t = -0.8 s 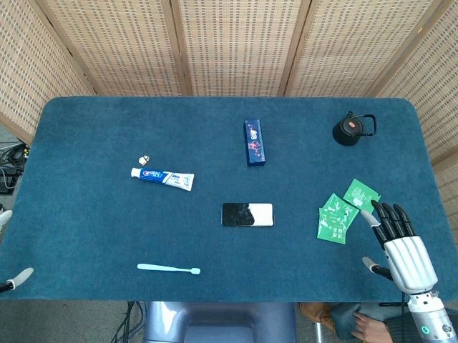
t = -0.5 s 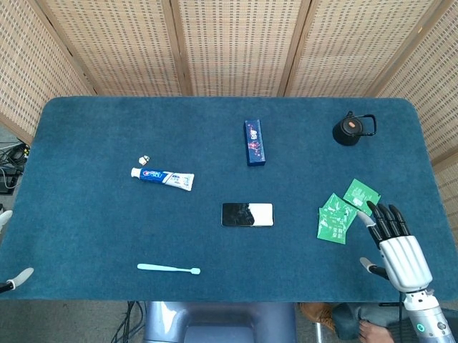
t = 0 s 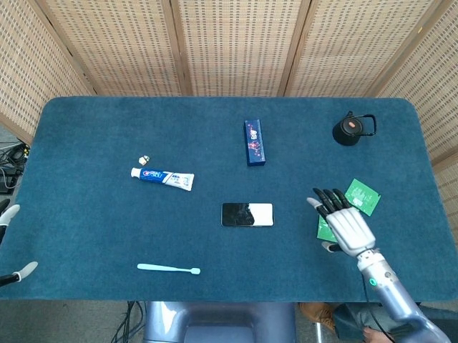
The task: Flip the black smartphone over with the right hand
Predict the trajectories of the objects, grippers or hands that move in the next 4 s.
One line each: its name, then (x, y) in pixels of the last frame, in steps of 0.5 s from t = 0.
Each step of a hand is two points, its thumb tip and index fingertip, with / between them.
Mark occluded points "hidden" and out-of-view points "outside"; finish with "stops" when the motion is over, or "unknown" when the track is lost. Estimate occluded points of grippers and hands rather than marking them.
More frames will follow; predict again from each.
black smartphone: (248, 214) (248, 214) (248, 214) (248, 214) (241, 212) (238, 208) (251, 203) (269, 197) (278, 193)
left robot hand: (37, 263)/(19, 206) (35, 251)/(15, 194) (32, 247)/(11, 191) (32, 247)/(11, 191) (32, 247)/(11, 192) (34, 249)/(14, 193) (38, 251)/(19, 195) (42, 254)/(25, 197) (44, 255)/(28, 198)
right robot hand: (323, 244)/(308, 199) (268, 232)/(253, 191) (246, 231)/(234, 196) (240, 229)/(229, 198) (233, 226)/(224, 195) (230, 221)/(222, 190) (254, 212)/(255, 186) (296, 202)/(304, 173) (321, 197)/(332, 160)

